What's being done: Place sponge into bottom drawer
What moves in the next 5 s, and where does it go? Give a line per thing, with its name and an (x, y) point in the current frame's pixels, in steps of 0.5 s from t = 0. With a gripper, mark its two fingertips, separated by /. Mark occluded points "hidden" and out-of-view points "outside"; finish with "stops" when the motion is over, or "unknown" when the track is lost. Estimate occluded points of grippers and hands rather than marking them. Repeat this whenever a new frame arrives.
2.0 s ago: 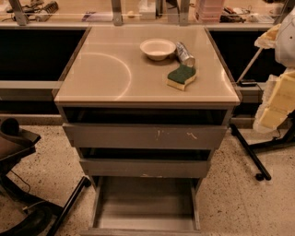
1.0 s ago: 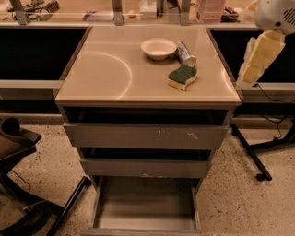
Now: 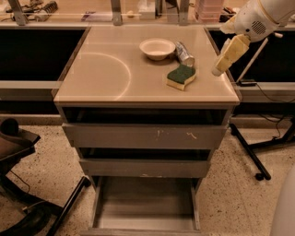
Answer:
green and yellow sponge: (182, 77) (182, 77) (182, 77) (182, 77) (182, 77) (182, 77) (182, 77) (179, 79) (180, 81) (189, 89) (210, 104)
robot gripper with yellow fingers: (216, 73)/(221, 29) (204, 74)/(210, 35) (192, 76)/(198, 41) (183, 78)/(190, 48) (182, 82)/(189, 55) (181, 85)/(188, 59) (180, 87)/(187, 64) (179, 85)/(184, 68) (181, 87)/(186, 70) (190, 94)/(195, 77) (212, 111)/(215, 91)

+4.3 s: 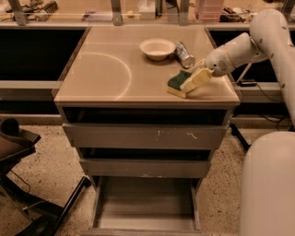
green and yellow sponge: (182, 83) (203, 99) (224, 114) (237, 124) (230, 131) (209, 160) (202, 170) (192, 178) (183, 186) (184, 182) (184, 190)
robot gripper with yellow fingers: (183, 89)/(188, 72) (205, 105)/(208, 86) (227, 121)/(229, 100) (241, 132)/(242, 109) (233, 140)/(236, 116) (208, 171)/(214, 147) (200, 181)/(208, 158) (188, 189)/(200, 165) (177, 195)/(190, 173) (178, 192)/(192, 171) (181, 191)/(188, 177)

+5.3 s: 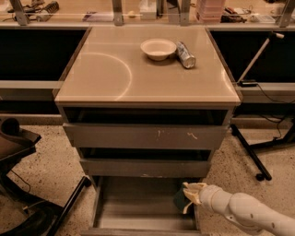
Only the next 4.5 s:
green and yellow sponge: (184, 200) (184, 203) (184, 206) (180, 209) (177, 212) (174, 213) (171, 213) (171, 213) (174, 212) (177, 212)
robot gripper with yellow fingers: (184, 192)/(184, 184) (184, 194)/(184, 187) (184, 197)/(185, 190) (181, 201)/(181, 194) (178, 205)/(178, 198) (176, 206)/(175, 199) (174, 206)/(173, 199) (174, 206)/(173, 199) (170, 209)/(180, 197) (165, 212)/(188, 195)

